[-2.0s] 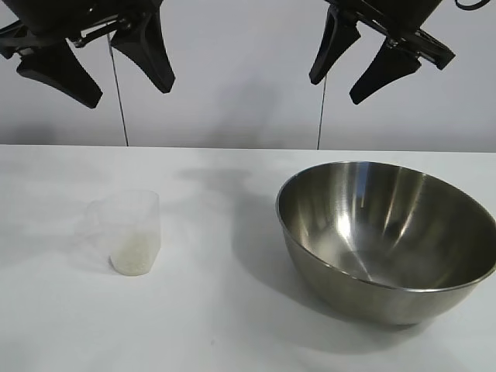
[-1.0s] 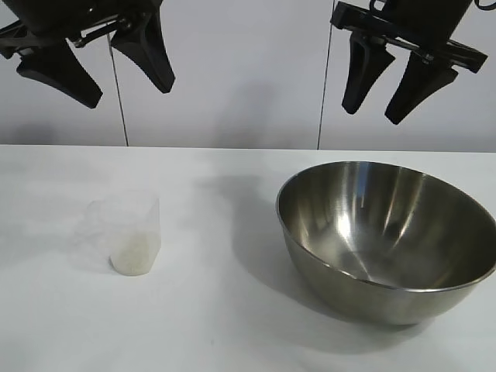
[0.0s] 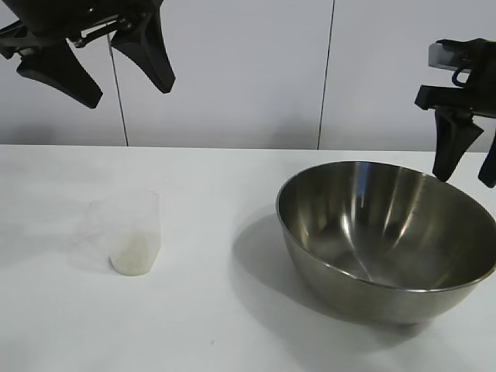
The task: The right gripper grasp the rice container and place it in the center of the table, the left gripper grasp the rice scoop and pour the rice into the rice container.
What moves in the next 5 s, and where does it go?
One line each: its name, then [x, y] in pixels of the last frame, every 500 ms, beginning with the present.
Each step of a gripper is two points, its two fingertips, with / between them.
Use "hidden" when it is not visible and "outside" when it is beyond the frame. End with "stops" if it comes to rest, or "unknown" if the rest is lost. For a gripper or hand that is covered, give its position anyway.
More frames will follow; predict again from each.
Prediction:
stainless steel bowl: [387, 240] [385, 240] [353, 219] [296, 205] [269, 227] [265, 236] stops
left gripper: [95, 105]/[167, 91] [95, 105]/[167, 91] [95, 105]/[167, 91] [95, 105]/[167, 91] [95, 105]/[167, 91] [95, 105]/[167, 91] [95, 105]/[167, 91] [95, 105]/[167, 91] [99, 98]/[170, 84] [67, 57]/[135, 46] [47, 85]/[57, 68]
right gripper: [442, 181]/[488, 186] [430, 226]/[479, 231] [409, 229]/[436, 238] [363, 217]/[380, 226] [342, 237]/[358, 243] [344, 196]/[374, 204] [349, 132]/[397, 144] [351, 99]/[402, 113] [351, 94]/[402, 109] stops

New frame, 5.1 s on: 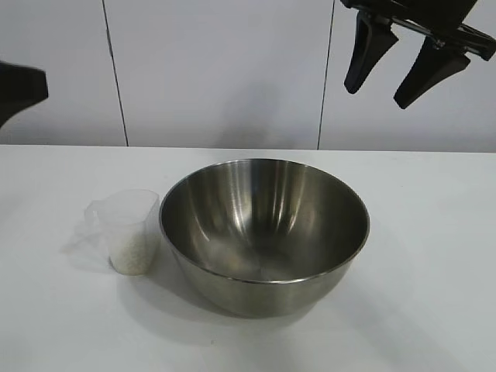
clear plastic measuring cup: [129, 230] [129, 230] [129, 230] [129, 230] [129, 230] [131, 229] [125, 227] [121, 226] [120, 201] [138, 138] [220, 136]
left gripper: [45, 93]/[43, 74] [64, 193]/[60, 180] [83, 260]/[76, 255] [76, 238]/[72, 233] [94, 257]/[89, 251] [104, 218]/[100, 211] [96, 213]/[93, 206] [91, 210]/[89, 203] [88, 185]/[87, 178] [104, 113]/[103, 103] [197, 96]/[195, 88]

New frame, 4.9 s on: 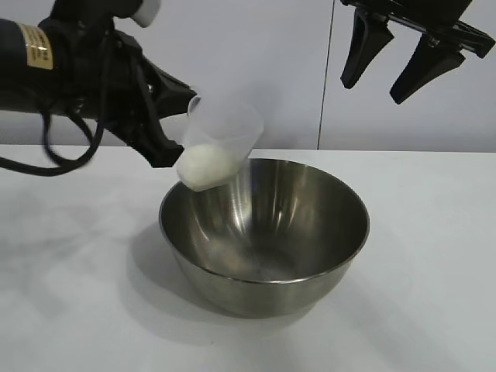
clear plastic measuring cup: [219, 143] [225, 102] hidden hidden [267, 145] hidden [230, 105] hidden [98, 108] [102, 190] [99, 230]
left gripper: [195, 102]/[193, 94] [211, 69]/[208, 62] [248, 77]/[247, 69] [285, 85]/[286, 76] [273, 94]/[275, 86] [242, 86]/[242, 78] [212, 67]/[208, 57] outside [75, 102]/[72, 91] [76, 180]/[71, 171] [66, 226]/[61, 217]
right gripper: [347, 88]/[397, 103] [344, 84]/[394, 100] [343, 84]/[392, 100] [341, 83]/[391, 99] [337, 80]/[386, 98] [335, 79]/[383, 98] stops

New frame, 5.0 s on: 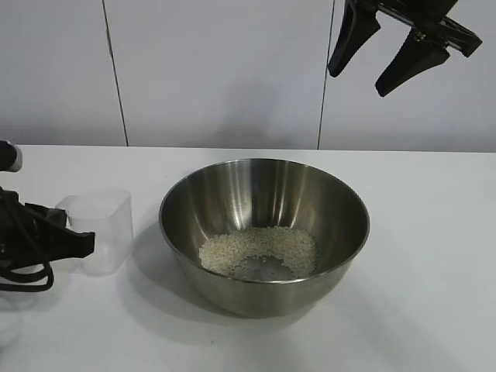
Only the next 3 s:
left gripper: [68, 222]/[64, 212] [43, 275]/[20, 267] [17, 145]/[12, 129] [96, 100]/[93, 85] [98, 93]/[143, 81] [117, 114]/[173, 95] [119, 119]/[175, 99]

